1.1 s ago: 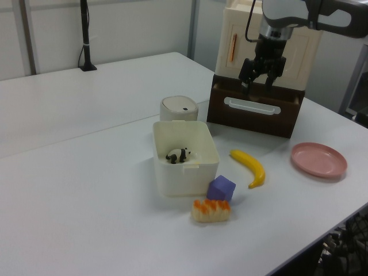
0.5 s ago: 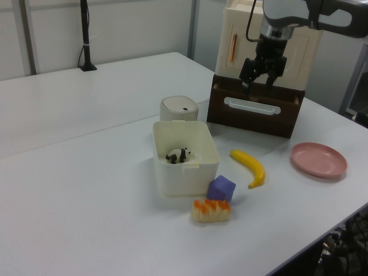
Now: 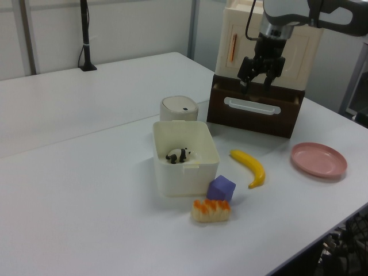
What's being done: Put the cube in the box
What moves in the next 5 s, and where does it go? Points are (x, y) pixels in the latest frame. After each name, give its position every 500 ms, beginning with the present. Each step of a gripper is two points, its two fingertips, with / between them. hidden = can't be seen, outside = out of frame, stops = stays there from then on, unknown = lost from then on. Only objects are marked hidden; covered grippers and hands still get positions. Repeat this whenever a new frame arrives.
gripper: (264, 90)/(244, 93) (263, 93)/(244, 97) (258, 108)/(246, 116) (253, 120)/(242, 129) (239, 139)/(228, 149) (230, 154)/(218, 166) (233, 156)/(222, 169) (238, 159)/(226, 173) (234, 164)/(222, 178) (230, 169)/(217, 183) (226, 177)/(213, 191)

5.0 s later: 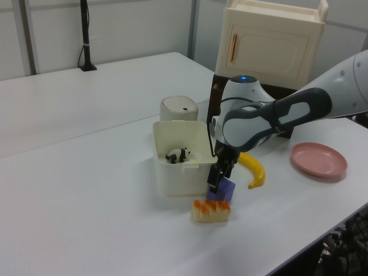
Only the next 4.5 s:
purple cube: (221, 190) (222, 189) (227, 181) (236, 167) (232, 142) (217, 126) (192, 145) (173, 160) stops
gripper: (226, 177)/(213, 191) (224, 184)/(217, 194) (231, 174)/(224, 183) (239, 161)/(231, 170) (235, 135)/(227, 143) (223, 120)/(214, 127) (198, 126)/(186, 134) (198, 121)/(181, 132) (236, 102)/(215, 111) (254, 93)/(229, 97)

